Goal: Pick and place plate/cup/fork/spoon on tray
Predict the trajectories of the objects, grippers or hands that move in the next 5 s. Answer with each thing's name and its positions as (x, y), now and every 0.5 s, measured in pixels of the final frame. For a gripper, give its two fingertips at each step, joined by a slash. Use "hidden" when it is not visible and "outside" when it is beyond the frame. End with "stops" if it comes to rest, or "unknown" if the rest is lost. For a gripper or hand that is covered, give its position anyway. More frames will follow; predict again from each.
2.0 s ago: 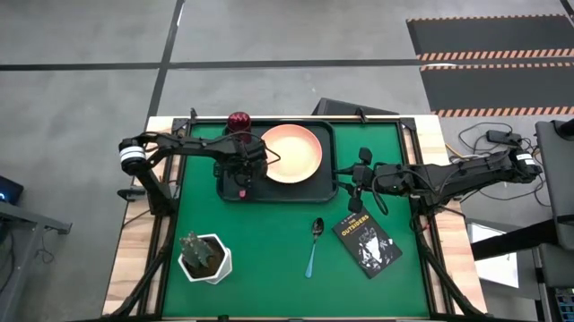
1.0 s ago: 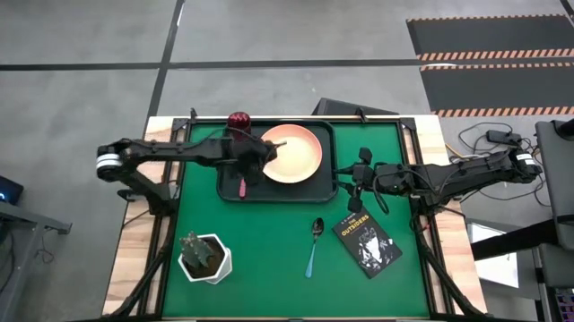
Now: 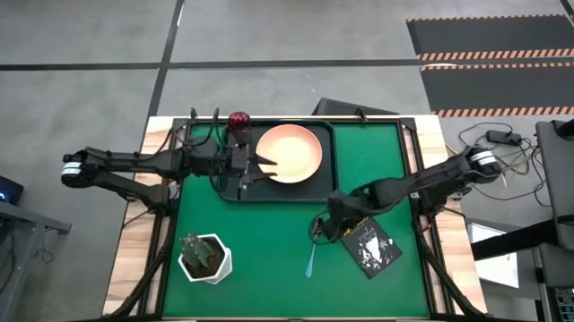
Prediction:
spoon with blue handle: (314, 245) (314, 245) (314, 245) (314, 245) (314, 244) (315, 238) (320, 205) (325, 172) (328, 159) stops
robot's left gripper: (273, 162)/(272, 169) (250, 163)/(250, 171) (235, 163)/(235, 170) (226, 160)/(226, 168) stops
robot's right gripper: (330, 232)/(333, 229) (319, 250)/(326, 247) (308, 256)/(318, 252) (310, 252)/(317, 249) (312, 250)/(312, 250) (311, 241)/(311, 241) (314, 188)/(314, 188) (324, 162)/(324, 161) stops

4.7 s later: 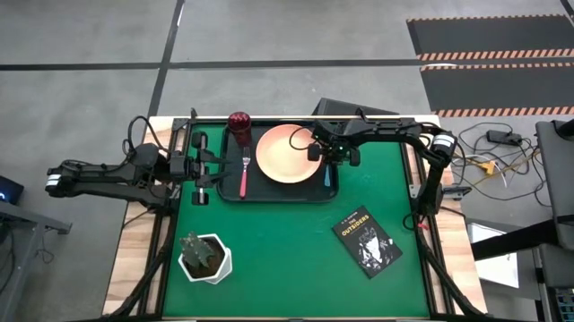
robot's left gripper: (224, 160)/(223, 168) (223, 160)/(223, 168) (222, 160)/(222, 168) (222, 160)/(222, 168) (223, 160)/(223, 168) (232, 173)/(231, 180) (213, 190)/(213, 190) (203, 190)/(203, 191) (208, 196)/(208, 197) stops
robot's right gripper: (325, 162)/(325, 162) (324, 163)/(324, 163) (325, 165)/(325, 165) (322, 163)/(326, 163) (317, 178)/(320, 176) (318, 221)/(318, 220) (336, 213)/(336, 213) (361, 201)/(361, 201) (371, 198)/(371, 198) (371, 203)/(371, 203) (370, 204)/(370, 204)

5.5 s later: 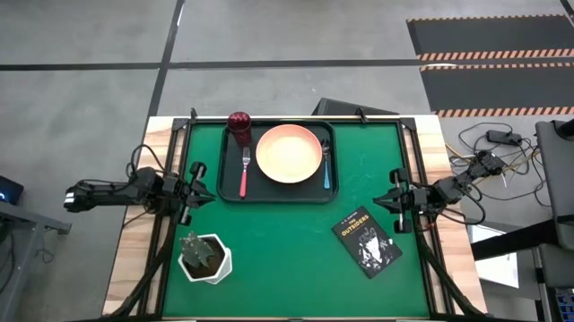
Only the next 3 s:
robot's left gripper: (213, 198)/(213, 198) (213, 198)/(213, 198) (213, 198)/(213, 198) (215, 199)/(215, 199) (218, 200)/(218, 200) (221, 201)/(221, 201) (224, 203)/(224, 203)

